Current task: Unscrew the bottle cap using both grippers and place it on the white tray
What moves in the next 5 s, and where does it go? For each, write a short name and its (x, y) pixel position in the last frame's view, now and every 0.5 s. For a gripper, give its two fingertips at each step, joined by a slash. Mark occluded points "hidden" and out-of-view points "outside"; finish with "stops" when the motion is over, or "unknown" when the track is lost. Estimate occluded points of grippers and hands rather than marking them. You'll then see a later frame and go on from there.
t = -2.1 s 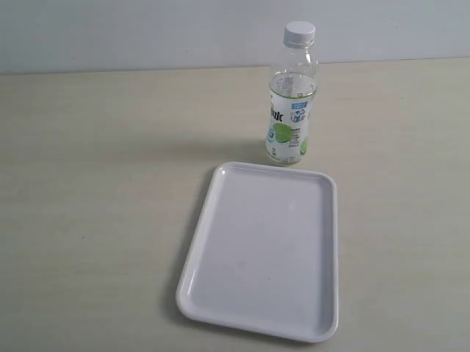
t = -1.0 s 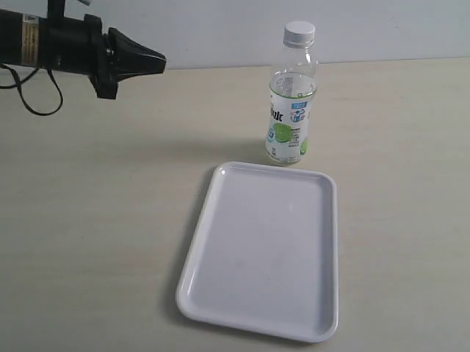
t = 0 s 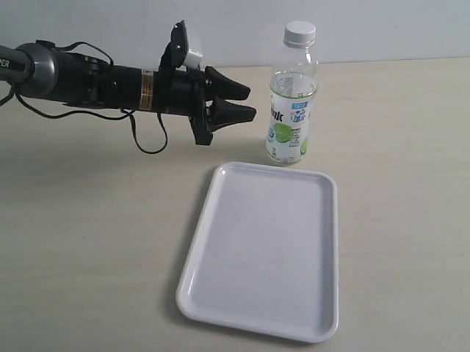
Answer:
robot's left gripper: (249, 94)/(255, 117) (267, 88)/(282, 126) (266, 93)/(288, 125) (282, 114)/(302, 149) (282, 109)/(305, 142) (288, 109)/(313, 141) (289, 115)/(308, 138) stops

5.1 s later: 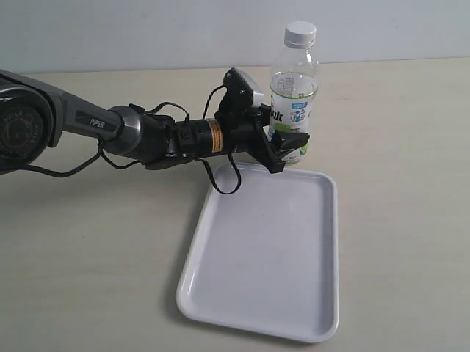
robot's right gripper: outside outside outside outside outside outside outside outside outside outside (281, 6)/outside

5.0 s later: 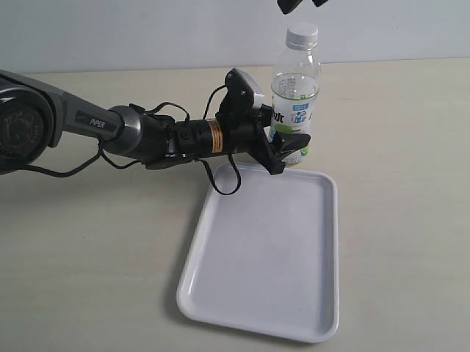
white bottle cap: (302, 34) (302, 34) (302, 34) (302, 34) (304, 35) (310, 38) (313, 40) stops
robot's right gripper: (281, 6)/outside (284, 22)/(317, 13) (281, 33)/(313, 24) (282, 34)/(318, 23) (289, 32)/(326, 21) (287, 14)/(324, 5) (301, 26)/(340, 17) (294, 43)/(331, 34) (295, 44)/(331, 33) (294, 49)/(328, 38) (298, 48)/(323, 39)

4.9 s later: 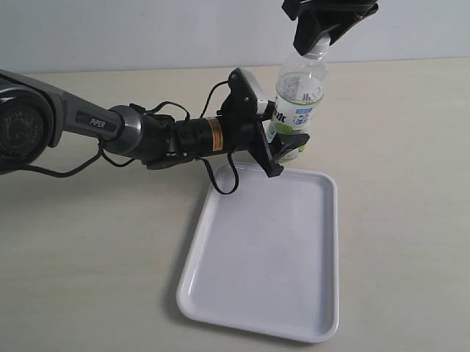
robot's right gripper: (298, 48)/(324, 39) (294, 51)/(313, 35) (305, 58)/(303, 32) (304, 58)/(303, 32) (286, 59)/(288, 25) (284, 45)/(293, 12) (290, 15)/(331, 8) (278, 43)/(320, 35) (290, 44)/(321, 36) (298, 50)/(314, 30) (306, 53)/(306, 26)

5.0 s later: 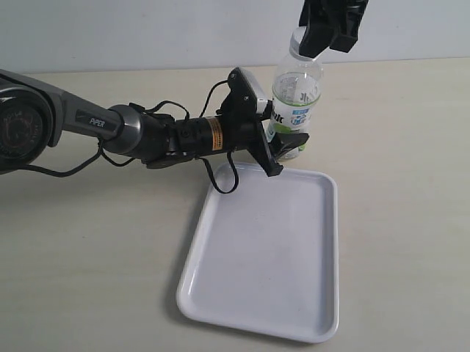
white bottle cap: (306, 40) (306, 40) (306, 40) (306, 40) (306, 40) (306, 40) (306, 40) (308, 40) (305, 40) (303, 25) (300, 5)
robot's right gripper: (306, 53)/(306, 26) (305, 55)/(306, 25) (303, 60)/(308, 18) (288, 28)/outside (288, 13)/(341, 13) (283, 32)/(334, 33) (284, 34)/(329, 35) (289, 34)/(321, 35) (289, 47)/(308, 30) (293, 43)/(303, 19) outside

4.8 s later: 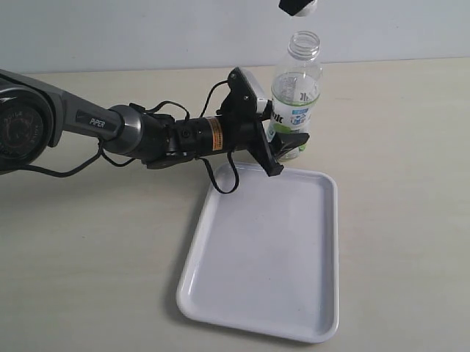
white bottle cap: (301, 4) (297, 7) (298, 96) (299, 184) (302, 210) (306, 194) (310, 191) (313, 188) (313, 188) (297, 216) (282, 248)
clear plastic bottle with lime label: (295, 100) (290, 97) (290, 97) (290, 97) (289, 96) (288, 95) (286, 93) stops
robot's left gripper: (290, 110)/(308, 138) (288, 110)/(307, 135) (287, 110)/(307, 134) (287, 110)/(307, 134) (287, 110)/(307, 134) (284, 111)/(305, 133) (282, 111)/(305, 127) (279, 108)/(307, 129) (270, 102)/(296, 125) (204, 82)/(216, 92) (172, 73)/(185, 78)
robot's right gripper: (287, 10)/outside (277, 4)/outside (294, 125)/(313, 111) (296, 190)/(315, 176) (274, 229)/(290, 211) (283, 196)/(301, 177) (290, 189)/(308, 170) (291, 189)/(309, 169) (291, 189)/(309, 169) (288, 201)/(307, 182) (262, 249)/(278, 226)

